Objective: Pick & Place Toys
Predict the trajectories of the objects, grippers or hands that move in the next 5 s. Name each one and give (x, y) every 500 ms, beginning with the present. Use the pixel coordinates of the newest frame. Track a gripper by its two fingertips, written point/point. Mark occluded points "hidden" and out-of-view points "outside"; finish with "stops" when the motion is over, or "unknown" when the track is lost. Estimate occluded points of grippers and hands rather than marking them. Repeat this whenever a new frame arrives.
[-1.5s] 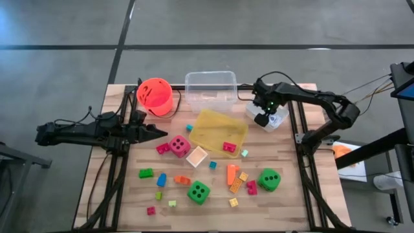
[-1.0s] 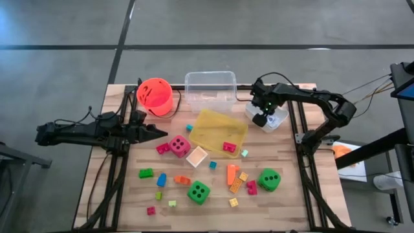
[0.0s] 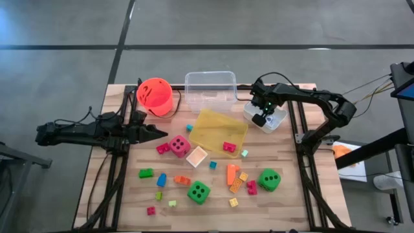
robot's left gripper: (168, 135)/(162, 137) (168, 135)/(162, 137) (168, 139)/(165, 139) (165, 137)/(171, 140) (169, 132)/(179, 136) (175, 133)/(183, 140) (175, 134)/(185, 136) (177, 136)/(188, 138) (174, 129)/(186, 137) (177, 134)/(185, 147) (176, 133)/(184, 146)
robot's right gripper: (259, 121)/(266, 111) (260, 121)/(268, 111) (267, 114)/(272, 110) (265, 115)/(266, 115) (260, 111)/(260, 111) (258, 116)/(258, 116) (255, 118)/(255, 118) stops

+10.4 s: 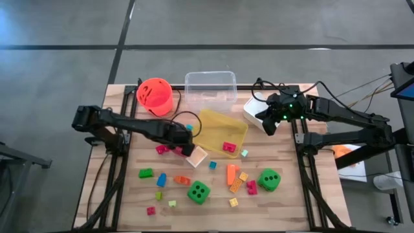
pink foam die: (181, 146) (181, 146) (182, 146) (181, 145) (178, 142) (179, 112) (188, 91) (197, 85) (198, 86) (200, 92) (197, 97)
robot's left gripper: (174, 142)/(188, 149) (174, 142)/(188, 149) (175, 141)/(189, 148) (176, 144)/(187, 149) (171, 139)/(182, 144) (173, 110)/(184, 113) (181, 88)/(193, 92) (191, 82)/(202, 87) (193, 83)/(203, 89) (195, 87)/(203, 96) (194, 92)/(200, 101)

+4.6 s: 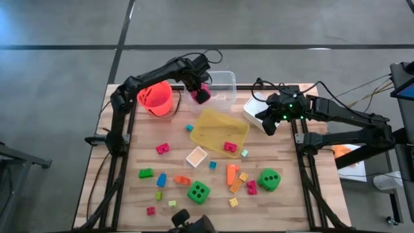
pink foam die: (200, 93) (196, 97) (192, 102) stops
clear plastic container: (210, 91) (206, 93) (202, 95) (202, 94) (202, 95) stops
robot's left gripper: (195, 89)/(202, 98) (192, 93)/(199, 102) (190, 98)/(195, 108) (193, 97)/(199, 106) (188, 101)/(199, 106) stops

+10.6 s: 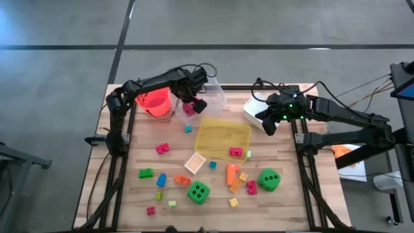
pink foam die: (191, 106) (191, 107) (193, 106) (193, 106) (193, 107) (193, 107) (193, 108) (194, 107) (195, 107) (199, 106) (204, 104)
robot's left gripper: (186, 102)/(198, 110) (185, 103)/(199, 108) (186, 103)/(200, 106) (185, 105)/(201, 107) (186, 106)/(202, 107) (183, 106)/(199, 106) (185, 107)/(201, 106) (186, 104)/(201, 104) (188, 103)/(203, 107) (196, 97)/(205, 109) (199, 98)/(205, 111)

